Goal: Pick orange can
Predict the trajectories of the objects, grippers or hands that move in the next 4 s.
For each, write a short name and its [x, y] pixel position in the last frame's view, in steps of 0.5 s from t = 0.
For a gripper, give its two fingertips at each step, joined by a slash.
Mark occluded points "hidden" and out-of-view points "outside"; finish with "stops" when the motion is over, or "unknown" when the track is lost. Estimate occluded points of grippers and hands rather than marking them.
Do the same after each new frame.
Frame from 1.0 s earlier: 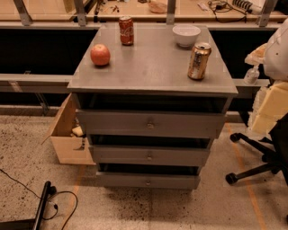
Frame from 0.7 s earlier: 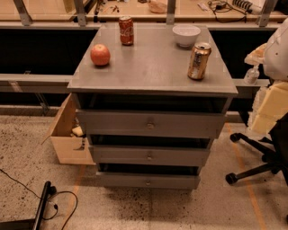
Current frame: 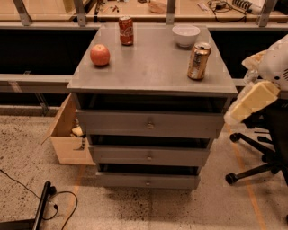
orange can: [199, 61] [199, 61] [199, 61] [199, 61] [199, 61] [199, 61] [199, 61] [197, 56] [195, 51]
robot gripper: [229, 119]/[244, 63] [211, 111]/[236, 71] [202, 100]/[235, 68] [197, 91]/[234, 65] [196, 88]/[235, 65] [193, 82]/[233, 61] [184, 74]/[222, 55] [183, 63]/[212, 48] [182, 53]/[202, 41]

